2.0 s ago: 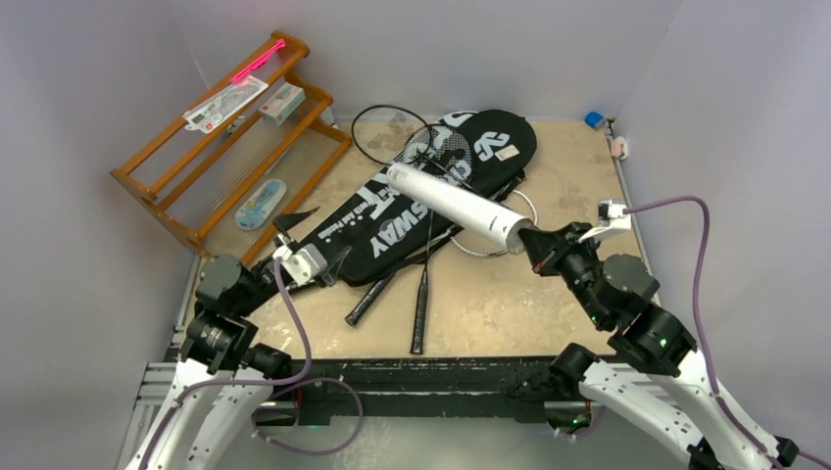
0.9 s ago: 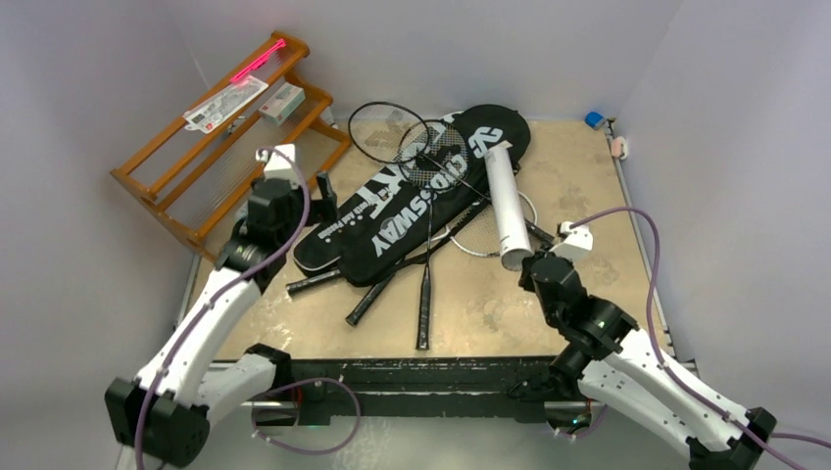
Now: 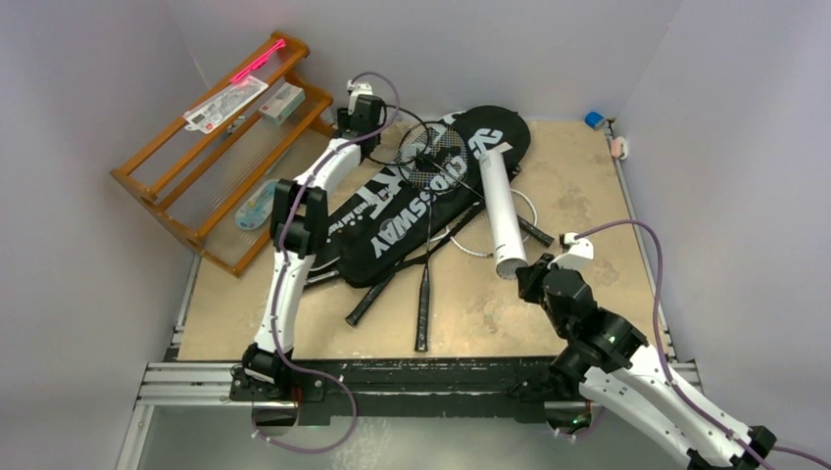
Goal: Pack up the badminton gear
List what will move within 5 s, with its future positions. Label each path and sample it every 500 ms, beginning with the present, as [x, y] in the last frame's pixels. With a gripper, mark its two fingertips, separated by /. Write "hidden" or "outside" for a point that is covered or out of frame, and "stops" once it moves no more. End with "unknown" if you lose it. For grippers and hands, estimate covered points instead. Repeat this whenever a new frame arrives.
white shuttlecock tube: [501, 214] [502, 215] [467, 231] [413, 254] [383, 269] [372, 263] [348, 247] [313, 226] [312, 229] [305, 226] [300, 223]
black badminton racket: [451, 177] [455, 179] [457, 179] [456, 178] [456, 178] [456, 178] [456, 178] [456, 178] [456, 173] [451, 150] [437, 130]
white feather shuttlecock: [397, 123] [397, 124] [398, 125] [398, 126] [399, 126] [399, 126] [399, 126] [399, 126] [399, 126] [356, 121] [327, 117]
robot's left gripper: [346, 136]/[365, 135] [336, 130]/[352, 129] [364, 107]/[393, 109] [343, 160]/[375, 190] [368, 235]/[378, 281] [379, 255]/[384, 285] [346, 226]/[362, 244] [308, 213]/[331, 225] [310, 216]/[333, 228] [297, 211]/[321, 222] [294, 212]/[319, 221]
robot's right gripper: [518, 269]/[519, 269] [524, 272]/[525, 272] [544, 227]/[544, 227] [503, 236]/[503, 236] [454, 249]/[454, 249] [439, 246]/[444, 241] [460, 231]/[487, 219] [471, 203]/[496, 190] [482, 204]/[499, 191] [499, 180]/[500, 179] [465, 147]/[466, 146]

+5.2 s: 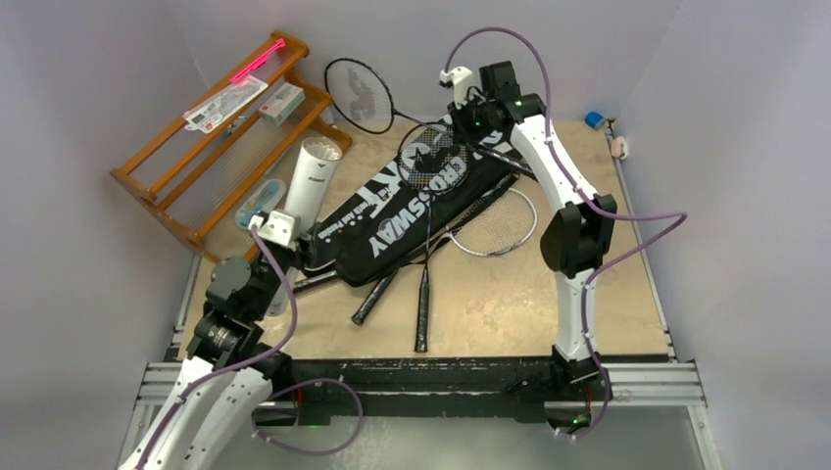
black badminton racket: [430, 126] [413, 117] [402, 122] [401, 136] [418, 134] [421, 138] [432, 155] [436, 161] [436, 162] [446, 165] [454, 139]
robot's right gripper: [456, 139]/[457, 138] [435, 119]/[436, 118] [422, 130]/[423, 129] [429, 155]/[430, 154] [453, 152]/[454, 151] [440, 125]/[440, 125] [456, 178]/[469, 168] [498, 183]/[515, 169] [487, 200]/[502, 186] [495, 202]/[501, 196] [504, 162]/[512, 155]

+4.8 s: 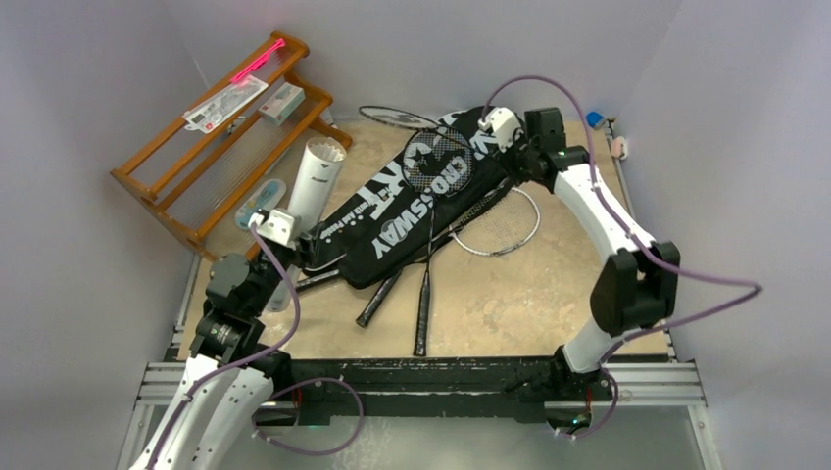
black badminton racket: [457, 142] [446, 135] [433, 124] [416, 104] [401, 107] [389, 120] [389, 135] [408, 140] [446, 146] [466, 137] [459, 134]
white feather shuttlecock: [327, 117] [327, 117] [327, 117] [327, 117] [327, 117] [327, 117] [332, 118] [350, 120] [381, 119] stops
robot's right gripper: [510, 172]/[518, 164] [479, 155]/[487, 150] [478, 148]/[485, 145] [462, 127]/[467, 124] [447, 129]/[451, 126] [433, 155]/[437, 153] [437, 172]/[441, 170] [449, 162]/[455, 160] [476, 169]/[484, 168] [497, 163]/[506, 161] [505, 158]/[513, 151]

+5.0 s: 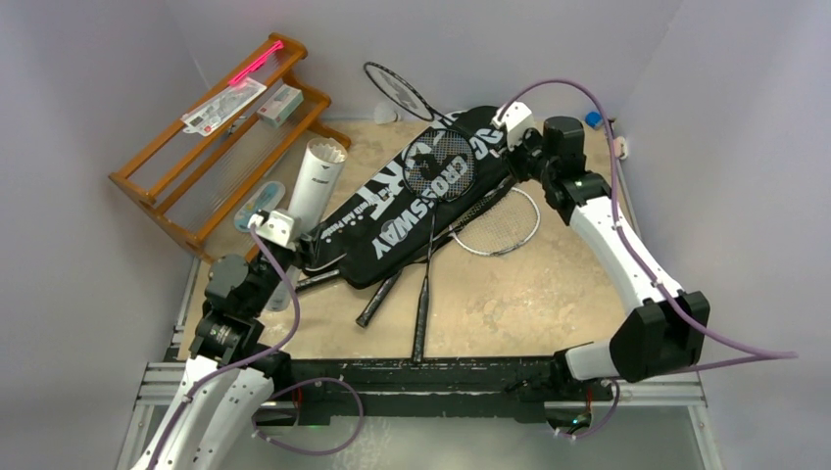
black badminton racket: [458, 134] [452, 128] [455, 126] [463, 130] [461, 139] [454, 137] [447, 134] [446, 142] [452, 152] [462, 137] [446, 134]
white feather shuttlecock: [384, 114] [384, 114] [384, 114] [384, 114] [381, 115] [370, 115] [358, 115] [353, 121] [353, 128] stops
robot's right gripper: [505, 156]/[513, 149] [495, 141]/[501, 132] [505, 136]/[510, 125] [512, 145]/[517, 134] [498, 157]/[502, 148] [503, 168]/[507, 159] [480, 154]/[484, 145] [475, 151]/[477, 142] [491, 179]/[491, 169] [509, 157]/[513, 147] [481, 149]/[483, 140]

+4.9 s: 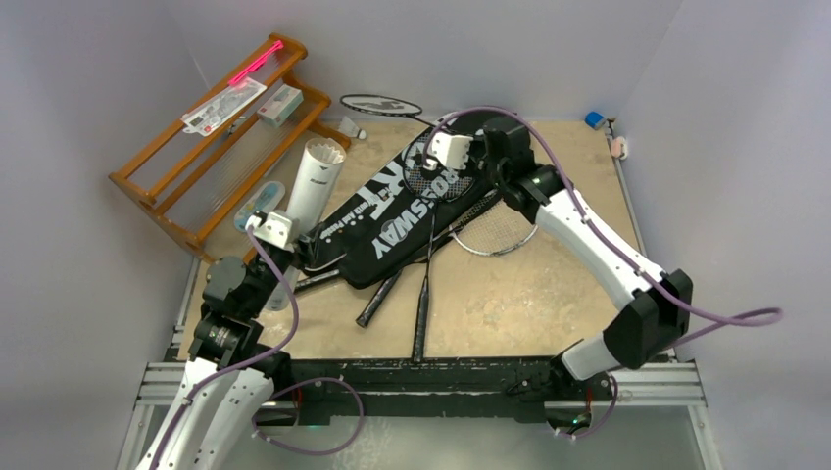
black badminton racket: [449, 132] [442, 139] [453, 148] [461, 155] [456, 152] [450, 149] [447, 145] [456, 136] [475, 158] [466, 183] [460, 196]
white feather shuttlecock: [352, 130] [354, 131] [364, 134] [372, 136] [374, 137] [377, 137] [375, 141] [351, 163] [341, 174] stops
robot's right gripper: [483, 148]/[485, 139] [472, 147]/[473, 138] [466, 150]/[466, 142] [504, 184]/[505, 174] [495, 179]/[497, 170] [486, 156]/[489, 147] [479, 168]/[481, 159] [505, 166]/[510, 156] [509, 189]/[514, 182] [478, 215]/[499, 187] [388, 195]/[407, 174]

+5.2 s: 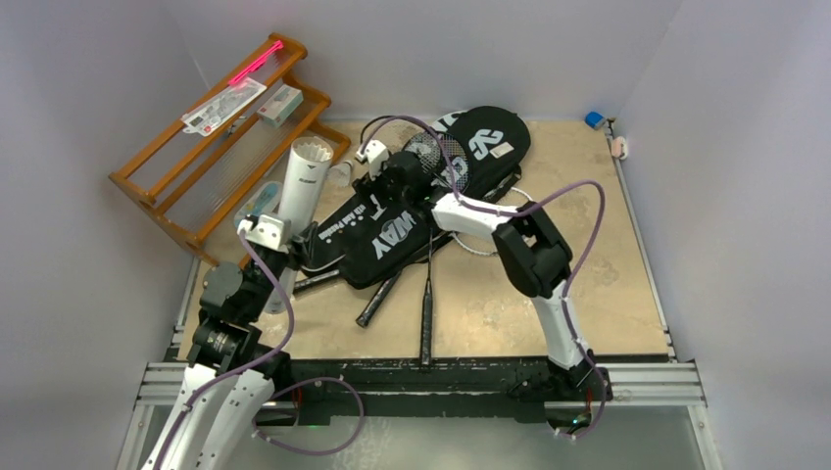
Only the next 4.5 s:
white shuttlecock tube: [295, 222] [295, 222] [295, 222] [297, 222] [331, 239] [359, 260] [363, 270] stops
white feather shuttlecock: [341, 174] [343, 174] [347, 171] [352, 160] [401, 184] [466, 255] [456, 271] [453, 271] [423, 263] [410, 261]
robot's left gripper: [290, 211]/[314, 220] [290, 211]/[314, 220] [290, 211]/[315, 220] [291, 211]/[315, 221] [325, 221]/[344, 239] [363, 253]/[370, 277] [372, 267]/[374, 293] stops
robot's right gripper: [361, 197]/[379, 179] [344, 180]/[361, 167] [345, 177]/[350, 173] [358, 173]/[358, 173] [408, 163]/[408, 163] [479, 249]/[479, 249] [462, 273]/[462, 273] [463, 261]/[463, 261] [430, 254]/[436, 246] [412, 254]/[424, 238]

